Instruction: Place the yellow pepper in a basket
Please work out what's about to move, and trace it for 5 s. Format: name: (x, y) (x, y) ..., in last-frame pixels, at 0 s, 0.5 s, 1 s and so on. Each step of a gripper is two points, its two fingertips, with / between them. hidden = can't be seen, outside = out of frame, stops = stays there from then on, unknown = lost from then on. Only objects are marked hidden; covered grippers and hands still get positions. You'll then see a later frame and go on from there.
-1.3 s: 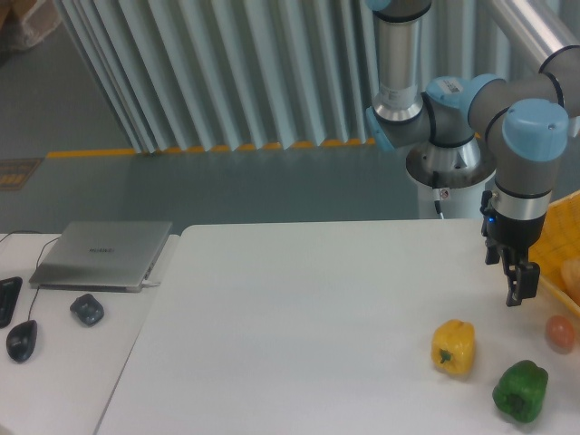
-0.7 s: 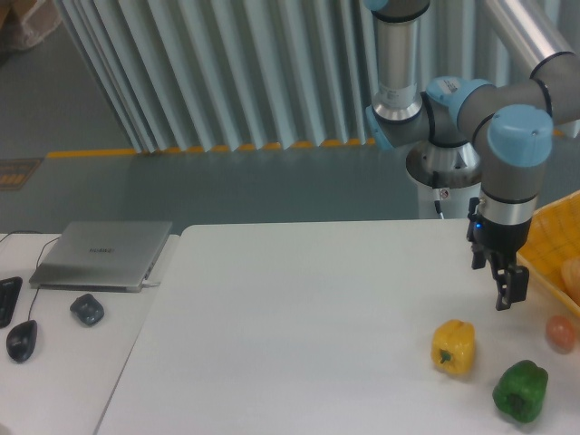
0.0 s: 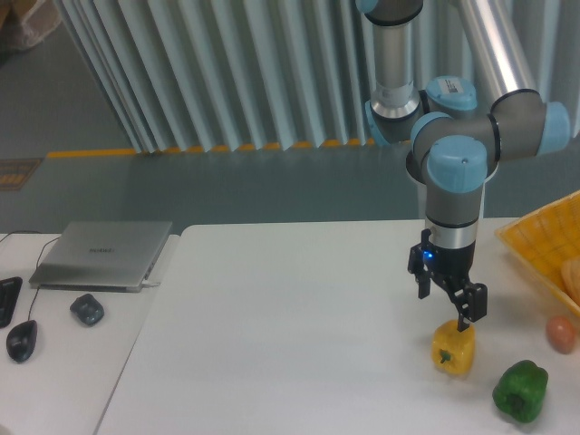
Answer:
yellow bell pepper: (453, 347) (453, 347) (453, 347) (453, 347) (453, 347) (453, 344) (456, 331) (478, 300) (532, 273) hidden hidden
gripper: (459, 330)/(422, 301) (465, 328)/(421, 305) (477, 339)/(431, 319) (475, 350)/(429, 329) (476, 356)/(430, 334) (469, 353)/(442, 340) (463, 334)/(443, 323) (491, 302)/(476, 286) (545, 278)/(535, 259) outside outside

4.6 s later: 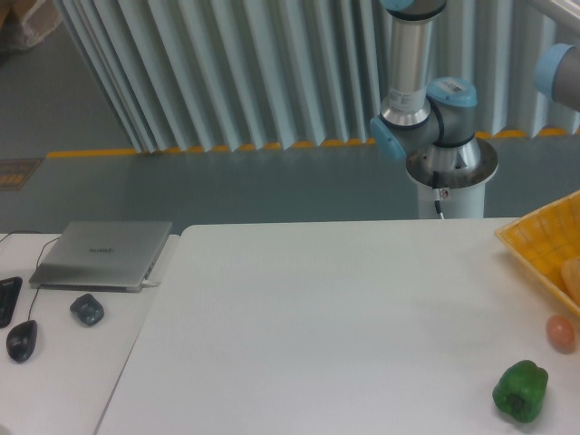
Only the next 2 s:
gripper: outside outside outside outside (562, 320)/(533, 284)

